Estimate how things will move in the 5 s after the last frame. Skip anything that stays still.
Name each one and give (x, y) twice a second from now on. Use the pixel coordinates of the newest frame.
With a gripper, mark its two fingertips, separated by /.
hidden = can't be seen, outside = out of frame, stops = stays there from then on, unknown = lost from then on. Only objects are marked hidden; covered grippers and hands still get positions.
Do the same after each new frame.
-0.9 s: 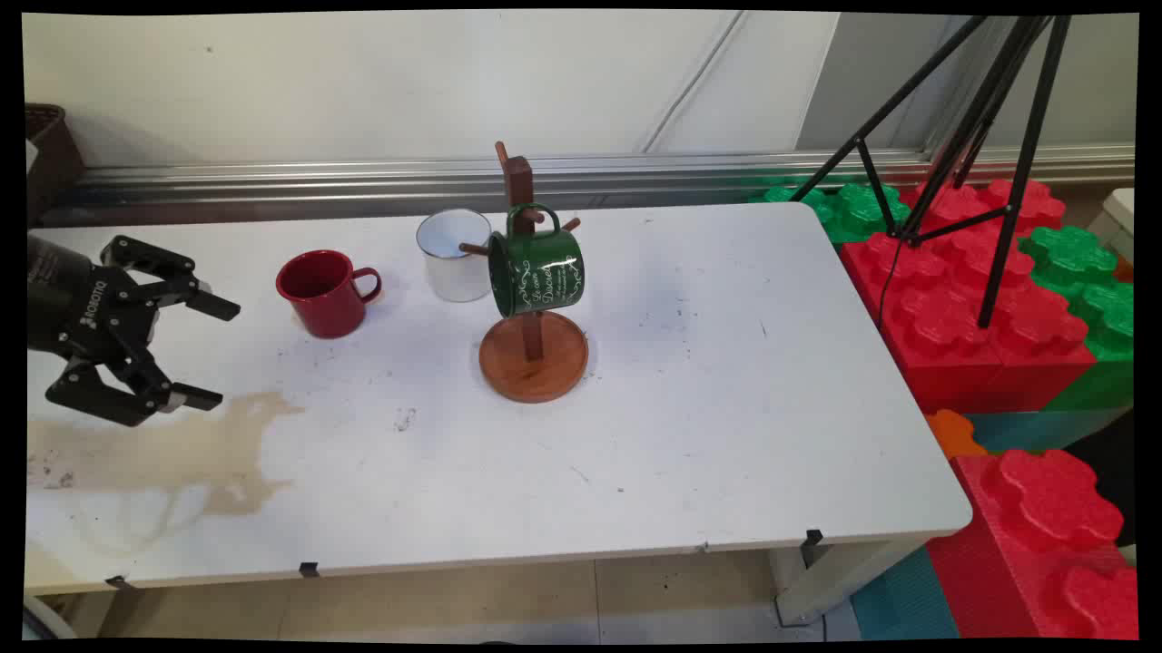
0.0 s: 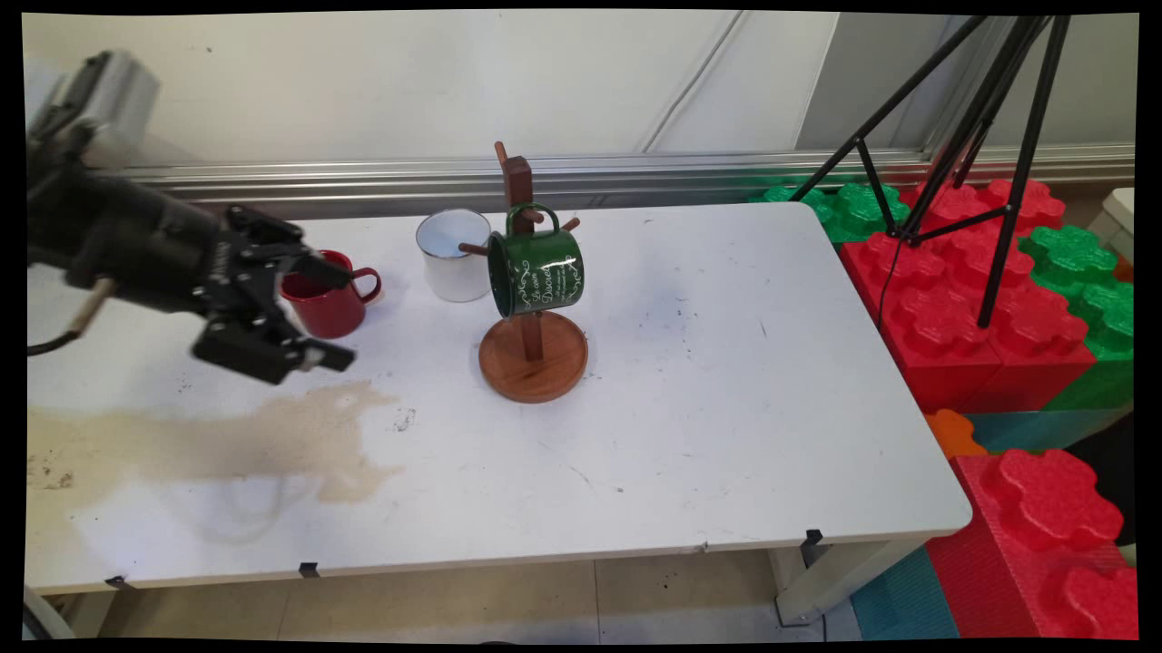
green mug with white lettering: (537, 268) (537, 268) (537, 268) (537, 268) (536, 267) (536, 267) (539, 265) (532, 260) (535, 259) (548, 274) (527, 307)
black robot gripper: (352, 279)/(352, 361) (399, 281)/(418, 353) (445, 285)/(479, 345) (480, 279)/(524, 329) (521, 270)/(563, 317) (536, 272)/(575, 316) (550, 288)/(561, 303) (537, 280)/(540, 288) (536, 282)/(539, 291) (542, 301)/(545, 310) (518, 339)/(518, 348)

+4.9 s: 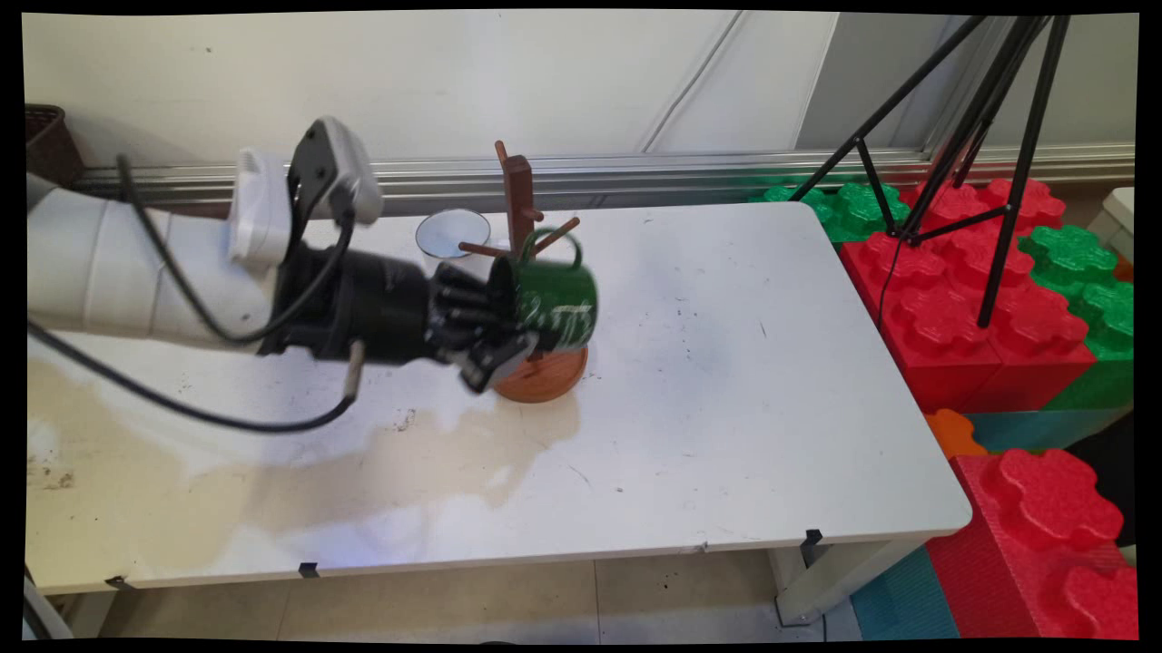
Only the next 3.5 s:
green mug with white lettering: (546, 299) (474, 329) (411, 331) (373, 310) (373, 304) (386, 308) (396, 314) (399, 319)
black robot gripper: (537, 330)/(537, 339) (464, 363)/(464, 372) (399, 362)/(399, 370) (364, 338)/(364, 346) (365, 327)/(365, 336) (379, 326)/(379, 336) (390, 329)/(390, 338) (393, 333)/(393, 342)

